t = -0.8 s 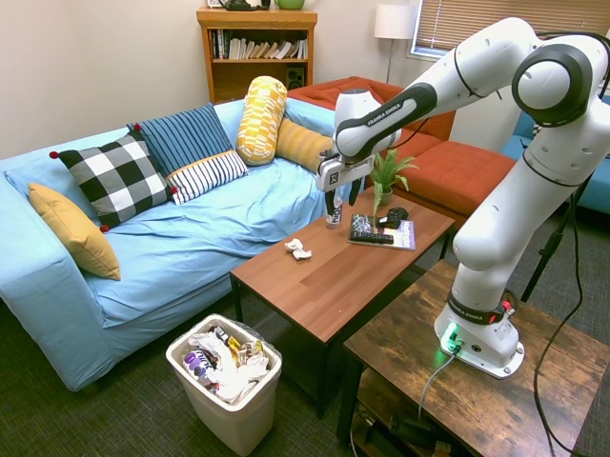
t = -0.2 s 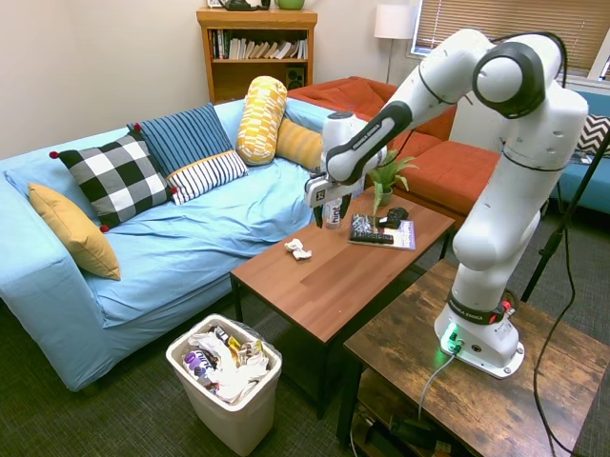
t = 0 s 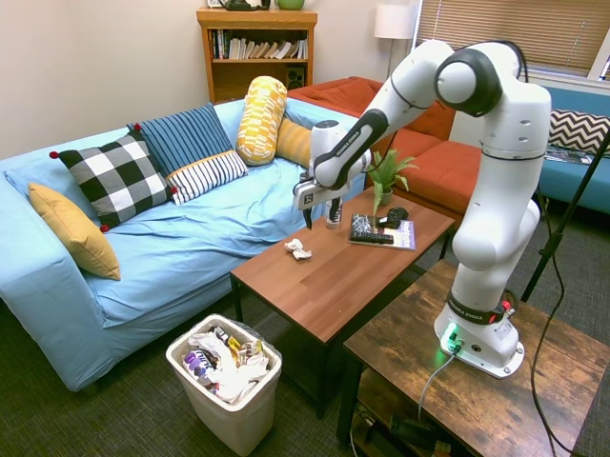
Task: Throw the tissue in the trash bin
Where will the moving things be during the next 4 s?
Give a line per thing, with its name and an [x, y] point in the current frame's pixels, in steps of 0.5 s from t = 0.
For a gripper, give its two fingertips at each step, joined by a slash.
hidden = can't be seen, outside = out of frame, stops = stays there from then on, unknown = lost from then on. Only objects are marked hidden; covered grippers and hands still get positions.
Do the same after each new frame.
crumpled white tissue: [297, 249] [297, 249] [297, 249] [298, 249] [299, 249] [279, 248] [258, 247] [245, 274] [233, 305]
robot gripper: [310, 228]/[332, 219] [288, 237]/[309, 227] [284, 248]/[305, 238] [286, 249]/[303, 241] [289, 251]/[301, 244] [268, 250]/[277, 243] [247, 248]/[253, 243] [233, 276]/[239, 271] [221, 309]/[227, 303]

